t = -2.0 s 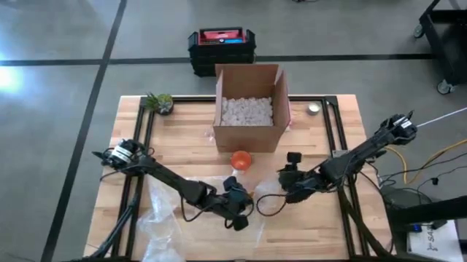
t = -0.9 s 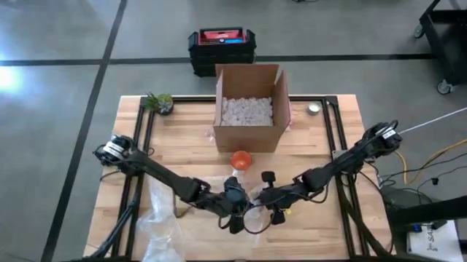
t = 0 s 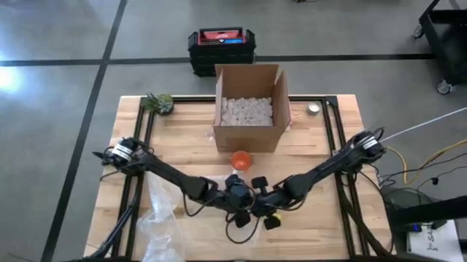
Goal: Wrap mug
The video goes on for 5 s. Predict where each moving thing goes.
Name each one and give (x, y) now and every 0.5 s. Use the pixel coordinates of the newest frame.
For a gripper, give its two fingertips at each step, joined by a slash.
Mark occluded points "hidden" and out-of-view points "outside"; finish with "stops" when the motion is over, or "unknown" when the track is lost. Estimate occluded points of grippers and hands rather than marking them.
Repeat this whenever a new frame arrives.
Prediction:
right gripper: (244, 206)/(245, 209) (244, 206)/(245, 209) (244, 205)/(245, 209) (250, 200)/(251, 206) (250, 197)/(253, 205) (250, 197)/(252, 205) (250, 197)/(252, 205) (250, 196)/(252, 203) (264, 191)/(266, 199) (251, 198)/(253, 205) (248, 201)/(250, 206)

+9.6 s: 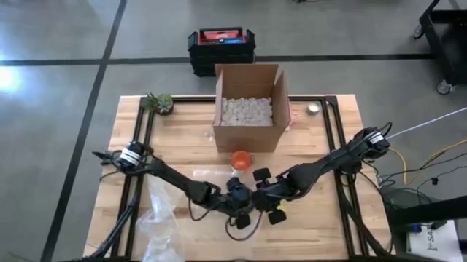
left gripper: (252, 197)/(252, 202) (254, 197)/(254, 201) (256, 197)/(256, 201) (258, 196)/(258, 201) (260, 198)/(260, 202) (262, 199)/(262, 202) (261, 199)/(261, 202) (261, 199)/(261, 202) (264, 200)/(264, 204) stops
right gripper: (250, 199)/(251, 204) (252, 200)/(254, 204) (255, 200)/(256, 205) (258, 200)/(259, 205) (264, 194)/(266, 201) (270, 188)/(272, 196) (264, 194)/(266, 201) (258, 202)/(259, 205) stops

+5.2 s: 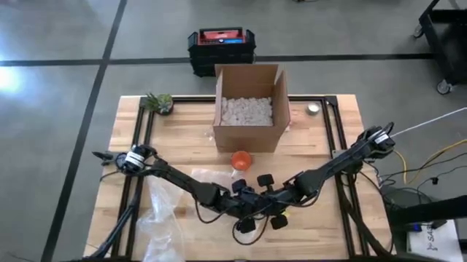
left gripper: (262, 202)/(263, 206) (259, 201)/(260, 204) (261, 199)/(262, 203) (260, 200)/(261, 203) (261, 201)/(262, 205) (262, 202)/(263, 205) (260, 202)/(261, 206) (260, 202)/(261, 205) (260, 200)/(261, 204) (255, 196)/(257, 201) (248, 197)/(251, 203)
right gripper: (254, 204)/(255, 207) (253, 204)/(253, 207) (254, 204)/(254, 207) (255, 203)/(256, 207) (255, 203)/(255, 207) (257, 202)/(258, 207) (264, 200)/(266, 208) (263, 204)/(265, 211) (257, 207)/(258, 213) (253, 210)/(255, 215) (251, 209)/(253, 215)

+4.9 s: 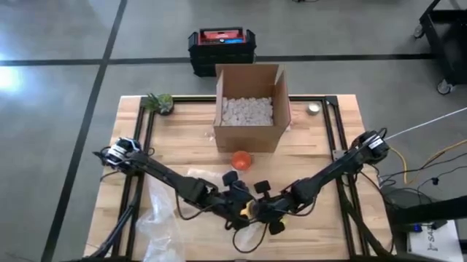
clear bubble wrap sheet: (222, 206) (221, 206) (221, 205) (220, 205) (220, 205) (221, 205) (228, 205) (234, 207) (238, 209) stops
left gripper: (251, 196)/(253, 202) (238, 198)/(241, 204) (225, 200)/(228, 207) (203, 196)/(208, 206) (186, 199)/(191, 205) (196, 199)/(198, 202) (219, 204)/(221, 207) (242, 209)/(243, 212) (249, 211)/(250, 214) (248, 212)/(249, 215) (236, 207)/(238, 214)
right gripper: (250, 210)/(252, 215) (256, 205)/(258, 212) (262, 200)/(265, 208) (279, 190)/(280, 200) (282, 190)/(283, 199) (276, 194)/(278, 203) (269, 201)/(271, 209) (262, 207)/(264, 214) (256, 208)/(258, 216) (244, 212)/(246, 219) (245, 212)/(247, 217)

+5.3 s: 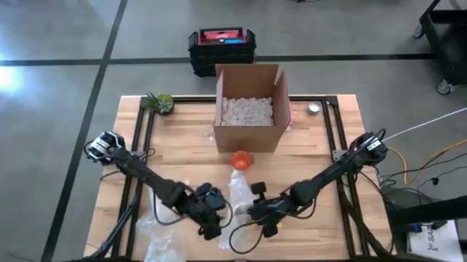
left gripper: (225, 203)/(228, 213) (234, 214)/(234, 223) (244, 208)/(244, 215) (241, 199)/(243, 208) (238, 191)/(241, 202) (238, 194)/(240, 205) (241, 204)/(242, 212) (243, 209)/(244, 213) stops
right gripper: (246, 212)/(247, 216) (246, 212)/(247, 216) (250, 209)/(252, 215) (248, 211)/(250, 216) (246, 213)/(248, 218) (245, 215)/(247, 219) (246, 206)/(247, 212) (246, 193)/(248, 202) (246, 205)/(248, 213) (244, 213)/(246, 218) (244, 213)/(246, 217)

